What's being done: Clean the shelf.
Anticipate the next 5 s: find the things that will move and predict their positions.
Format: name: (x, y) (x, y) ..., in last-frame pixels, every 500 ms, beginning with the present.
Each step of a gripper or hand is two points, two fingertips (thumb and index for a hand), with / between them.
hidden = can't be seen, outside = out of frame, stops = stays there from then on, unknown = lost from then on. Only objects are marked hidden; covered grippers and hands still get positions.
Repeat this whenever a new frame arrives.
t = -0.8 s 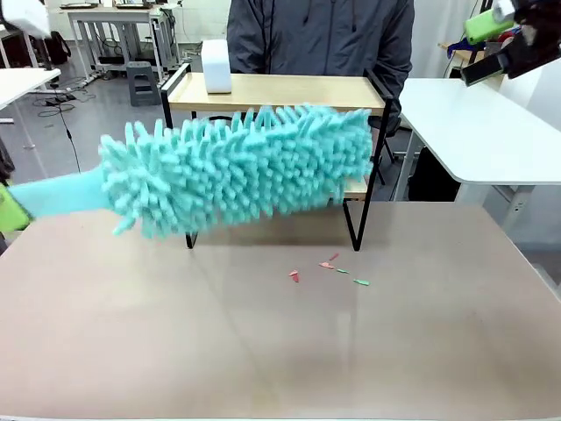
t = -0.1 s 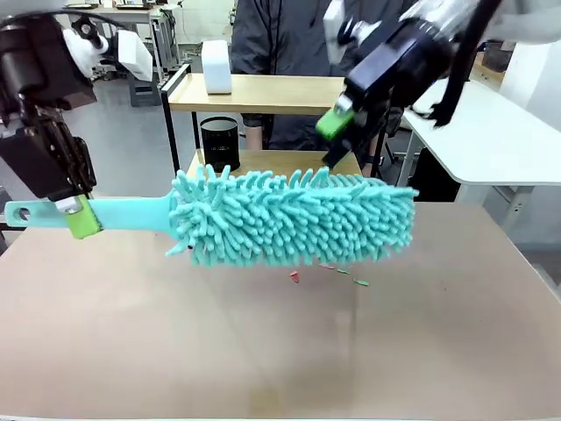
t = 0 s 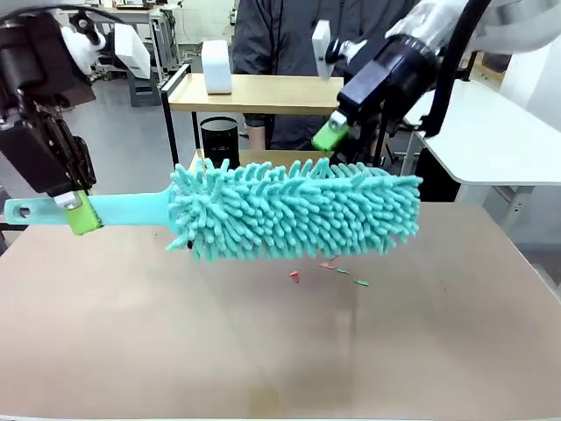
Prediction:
turquoise microfiber duster: (221, 210) (228, 195) (230, 185) (231, 186) (242, 185) (302, 156) (452, 38) (499, 86) (508, 142) stops
hand on the right: outside outside outside outside outside outside outside outside (381, 172)/(383, 183) (432, 138)/(427, 150) (472, 111)/(461, 123)
robot's left gripper: (88, 233)/(93, 231) (105, 219)/(109, 220) (105, 209)/(109, 211) (105, 209)/(109, 211) (90, 189)/(115, 204) (26, 126)/(40, 145) outside (21, 96)/(8, 134) (1, 93)/outside stops
robot's right gripper: (323, 180)/(317, 148) (338, 194)/(337, 159) (336, 188)/(336, 182) (339, 190)/(339, 189) (342, 191)/(342, 185) (380, 167)/(382, 160) (523, 39)/(533, 24) (545, 113)/(547, 103) (521, 155)/(521, 145) (523, 153)/(523, 143) (526, 163)/(526, 133)

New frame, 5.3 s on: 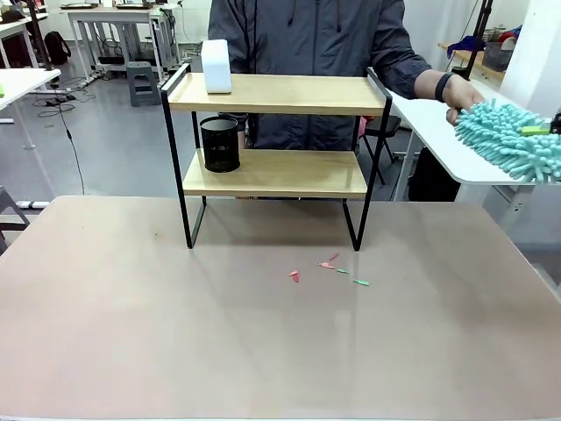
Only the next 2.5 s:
turquoise microfiber duster: (507, 140) (470, 122) (365, 47) (323, 42) (305, 40) (290, 31)
hand on the right: (470, 111)/(459, 123) (430, 111)/(422, 124) outside (325, 98)/(320, 107) (310, 91)/(304, 100) (293, 70)/(286, 71)
robot's left gripper: (2, 93)/outside outside (49, 109)/(65, 180) (31, 96)/(51, 168) (39, 102)/(56, 172) (39, 102)/(56, 172)
robot's right gripper: (519, 160)/(519, 134) (502, 164)/(504, 111) (444, 159)/(458, 95) (451, 158)/(464, 95) stops

